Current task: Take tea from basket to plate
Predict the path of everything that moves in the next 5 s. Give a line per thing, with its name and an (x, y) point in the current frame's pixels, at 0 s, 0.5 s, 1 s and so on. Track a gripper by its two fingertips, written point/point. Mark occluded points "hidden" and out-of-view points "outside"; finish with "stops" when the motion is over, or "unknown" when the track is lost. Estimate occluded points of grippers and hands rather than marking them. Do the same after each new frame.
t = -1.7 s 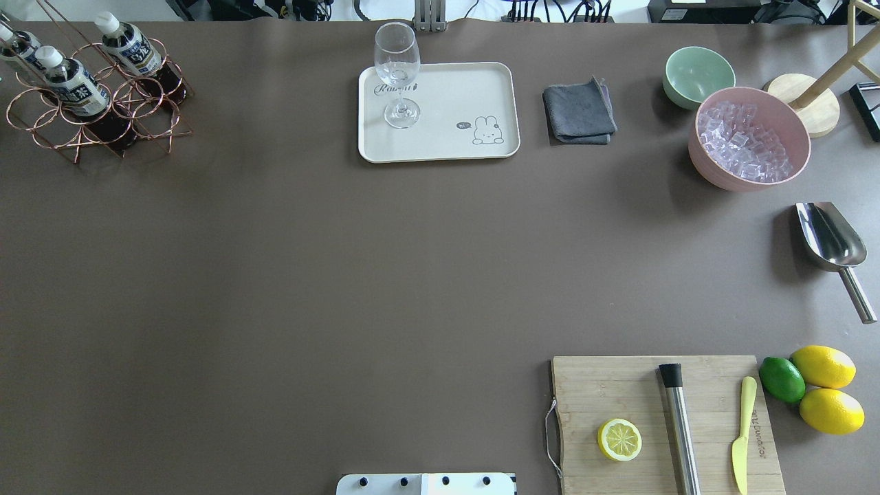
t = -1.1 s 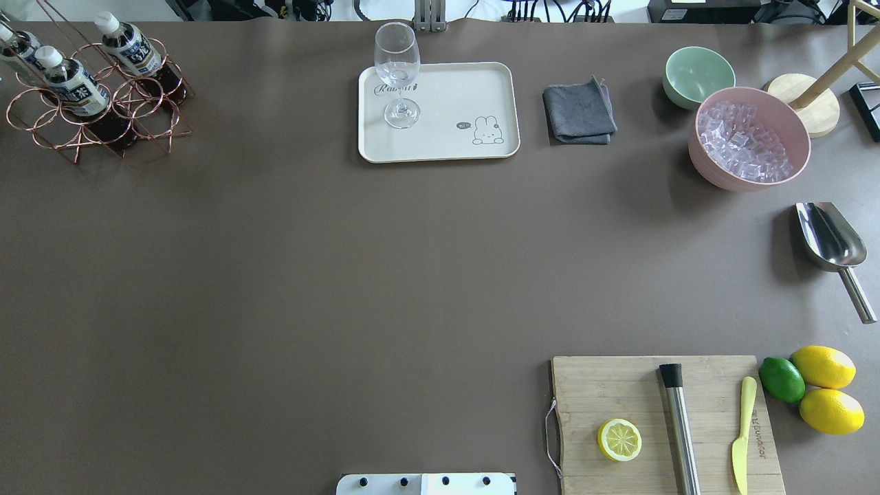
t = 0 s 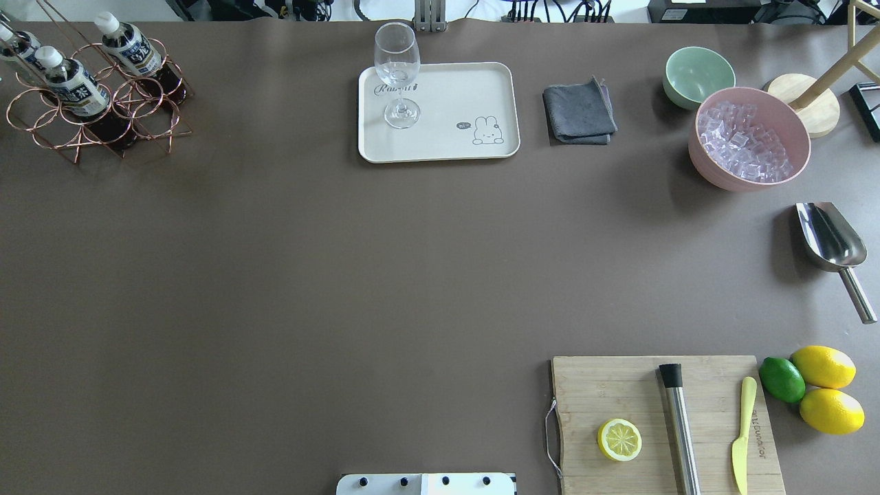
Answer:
copper wire basket: (96, 91) (96, 91) (96, 91) (96, 91) (96, 91) (96, 91) (96, 92) (96, 102) (95, 111) (109, 123) (196, 155)
tea bottle with white cap: (143, 62) (143, 62) (143, 62) (143, 62) (143, 62) (143, 62) (143, 62) (146, 66) (148, 70) (179, 91) (259, 125)
tea bottle with white cap: (87, 100) (87, 100) (87, 100) (87, 100) (87, 100) (87, 100) (86, 101) (81, 110) (77, 119) (98, 136) (186, 176)
tea bottle with white cap: (37, 69) (37, 69) (37, 69) (37, 69) (37, 69) (37, 69) (37, 69) (34, 73) (31, 76) (58, 80) (145, 123)

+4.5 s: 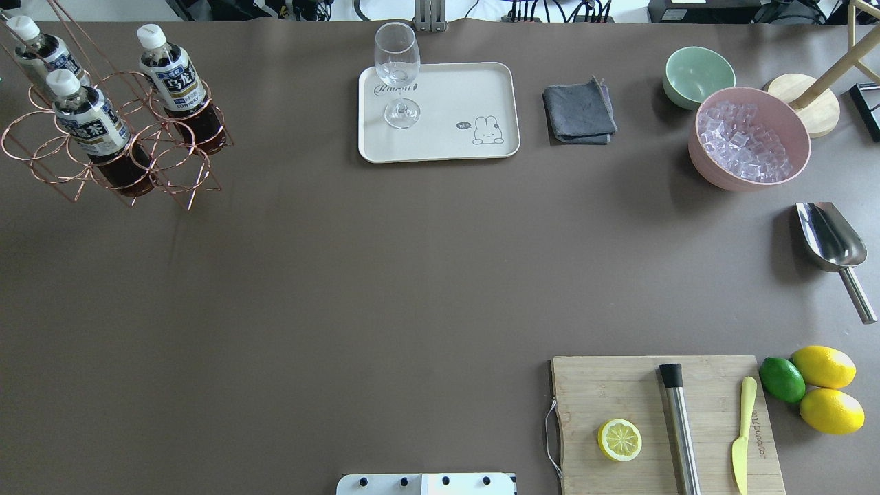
copper wire basket: (111, 122) (204, 158) (242, 187) (285, 242) (339, 261) (362, 292) (384, 294) (399, 283) (402, 279) (404, 290) (403, 295)
tea bottle with white cap: (183, 92) (267, 128) (302, 152) (339, 197) (382, 204) (408, 236) (435, 242) (452, 234) (458, 234) (457, 244) (459, 253)
tea bottle with white cap: (102, 136) (194, 180) (238, 208) (283, 261) (337, 277) (362, 307) (384, 307) (398, 296) (400, 294) (403, 306) (402, 315)
tea bottle with white cap: (62, 78) (153, 127) (180, 156) (221, 212) (277, 242) (298, 271) (321, 267) (339, 255) (344, 252) (343, 261) (344, 267)
left gripper: outside (120, 60)/(113, 34) (180, 101)/(174, 75) (226, 157)/(221, 132) (284, 204)/(279, 181) (323, 227)/(322, 203) (357, 233)/(357, 209) (376, 233)/(376, 210) (383, 232)/(383, 209) stops

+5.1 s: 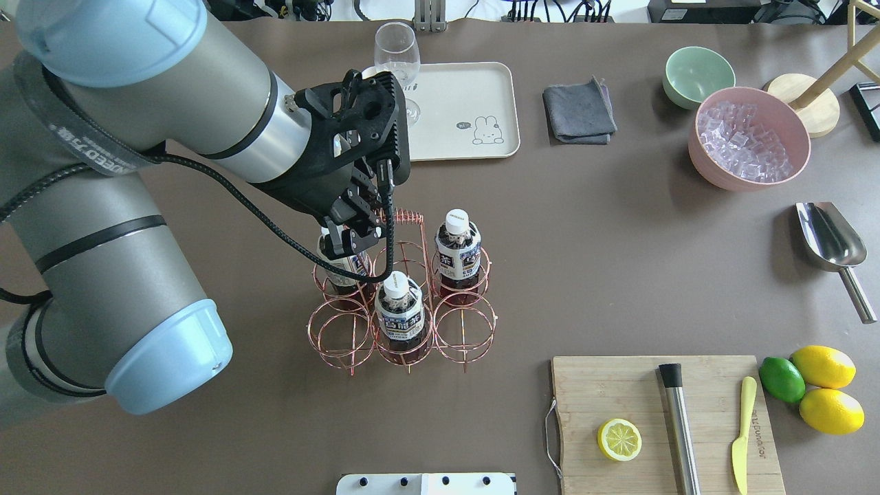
right gripper: outside outside outside outside (790, 128)/(849, 118) (710, 123)/(767, 111) (654, 136)/(713, 122) (559, 165)/(626, 157) (481, 195)/(555, 201) (457, 208)/(528, 225) (440, 218)/(501, 237)

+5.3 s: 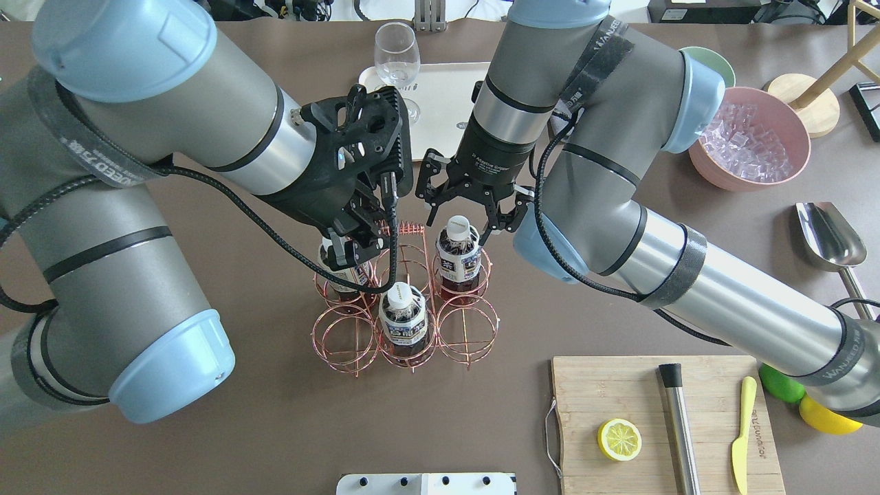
copper wire basket: (406, 298) (407, 298) (408, 298) (408, 298) (408, 298) (410, 295) (398, 278) (364, 247) (306, 172) (211, 131) (131, 112)
tea bottle with white cap: (459, 257) (459, 255) (461, 247) (469, 221) (473, 164) (477, 114) (483, 95) (482, 90) stops
tea bottle with white cap: (406, 320) (406, 319) (408, 318) (408, 318) (408, 318) (409, 314) (396, 297) (361, 265) (297, 190) (199, 144) (105, 119)
tea bottle with white cap: (346, 271) (346, 270) (346, 269) (346, 269) (346, 269) (351, 265) (340, 250) (298, 223) (225, 148) (124, 110) (47, 88)
left gripper: (388, 242)/(388, 219) (388, 241)/(388, 218) (388, 241)/(388, 217) (388, 241)/(388, 217) (388, 241)/(388, 217) (387, 239)/(387, 216) (366, 218)/(364, 194) (316, 165)/(311, 141) (216, 85)/(207, 58) outside outside
right gripper: (428, 226)/(481, 245) (436, 230)/(473, 243) (445, 225)/(472, 235) (454, 193)/(482, 204) (457, 122)/(487, 134) (462, 71)/(491, 80) (471, 57)/(497, 65) (470, 59)/(494, 67) (462, 53)/(490, 62) (442, 43)/(490, 63) (456, 55)/(515, 78)

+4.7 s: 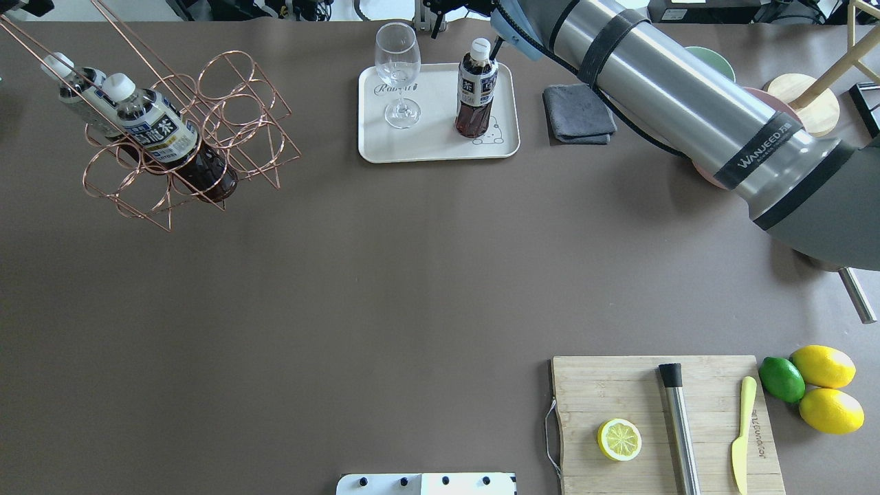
copper wire basket: (188, 129) (100, 102) (88, 87) (83, 72) (77, 58) (90, 68) (99, 70) (96, 67) (103, 72) (108, 76) (110, 78)
tea bottle with white cap: (172, 139) (68, 108) (57, 91) (53, 74) (50, 58) (70, 69) (79, 70) (78, 68) (85, 73) (89, 82) (91, 87)
tea bottle with white cap: (99, 106) (18, 78) (15, 60) (18, 44) (21, 28) (49, 35) (60, 36) (56, 33) (61, 35) (63, 40) (62, 44)
right gripper: (433, 37)/(491, 60) (469, 65)/(528, 88) (548, 115)/(606, 129) (631, 166)/(686, 172) (713, 217)/(767, 214) (774, 240)/(823, 232) (831, 258)/(863, 249) outside outside outside outside

